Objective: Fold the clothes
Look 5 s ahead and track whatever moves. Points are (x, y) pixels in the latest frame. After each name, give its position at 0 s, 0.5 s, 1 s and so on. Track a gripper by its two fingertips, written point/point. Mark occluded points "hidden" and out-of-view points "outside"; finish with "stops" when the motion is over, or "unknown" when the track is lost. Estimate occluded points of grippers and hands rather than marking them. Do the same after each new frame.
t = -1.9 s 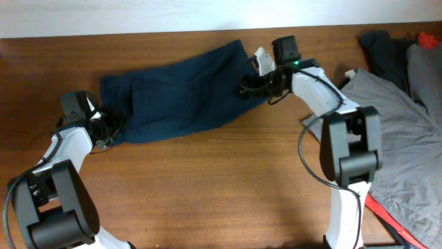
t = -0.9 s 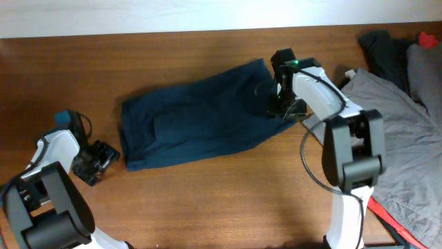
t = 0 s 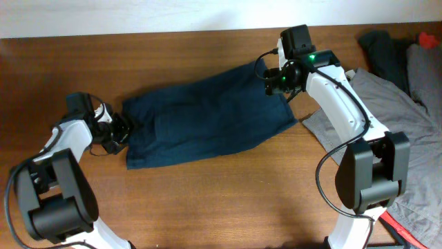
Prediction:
navy blue shorts: (206, 119) (195, 116) (185, 112) (172, 110) (160, 113) (160, 118) (166, 121) (180, 122) (191, 124) (199, 125) (200, 126)
robot's left gripper: (131, 141)/(144, 125) (135, 133)/(135, 133) (124, 116)/(124, 116) (107, 102)/(107, 102) (97, 106)/(97, 106) (100, 97)/(100, 97) (105, 96)/(105, 96) (144, 87)/(144, 87) (188, 91)/(188, 91) (210, 99)/(218, 97) (182, 84)/(197, 80)
robot's right gripper: (268, 86)/(293, 83) (267, 84)/(292, 81) (243, 91)/(243, 91) (184, 113)/(184, 113) (170, 132)/(170, 131) (143, 161)/(143, 161) (215, 106)/(215, 106) (232, 126)/(232, 126) (233, 132)/(233, 132) (233, 132)/(233, 132) (244, 132)/(244, 132)

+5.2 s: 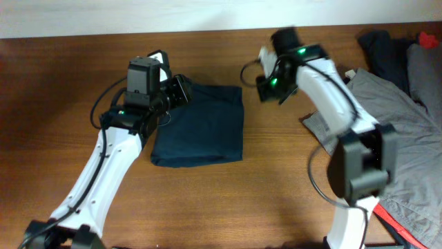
navy blue shorts: (200, 126) (200, 128) (201, 133) (205, 139) (205, 142) (205, 156) (206, 158) (196, 152) (146, 126) (96, 100) (82, 103)
robot's left gripper: (176, 87)/(191, 82) (178, 118)/(191, 113) (175, 133)/(188, 128) (175, 124)/(190, 120) (155, 100)/(176, 99) (162, 151)/(173, 149) (151, 122)/(179, 118) (169, 142)/(191, 142) (135, 130)/(136, 130) (67, 90)/(68, 91) (51, 93)/(52, 93)
robot's right gripper: (261, 96)/(261, 96) (225, 114)/(225, 113) (230, 141)/(230, 141) (256, 102)/(256, 102) (236, 104)/(237, 104) (243, 115)/(245, 114) (244, 117)/(246, 116) (244, 116)/(246, 116) (245, 115)/(247, 114) stops

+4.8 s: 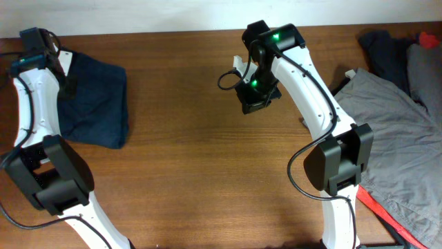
navy blue shorts: (86, 100) (78, 107) stops
robot's left gripper: (59, 92)/(60, 92) (27, 90)/(62, 93) (77, 73)/(110, 70) (97, 111)/(129, 103) (75, 108)/(117, 105) (76, 155)/(123, 156) (76, 155)/(123, 156) (77, 155)/(124, 156) (79, 159)/(125, 160) stops
robot's right gripper: (244, 113)/(246, 112) (244, 112)/(246, 112) (241, 96)/(270, 92) (281, 73)/(314, 74) (309, 73)/(351, 71) (327, 172)/(371, 169) (332, 186)/(377, 182) (320, 160)/(363, 152) (311, 148)/(349, 144) (308, 152)/(345, 147) (308, 152)/(345, 147)

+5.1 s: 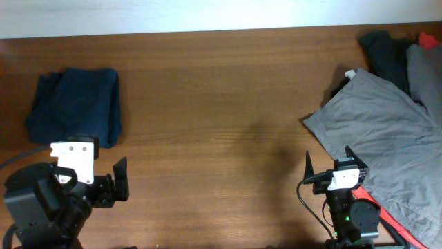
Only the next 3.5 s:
robot's left gripper: (79, 159)/(125, 160) (111, 164)/(152, 171) (117, 156)/(155, 159) stops

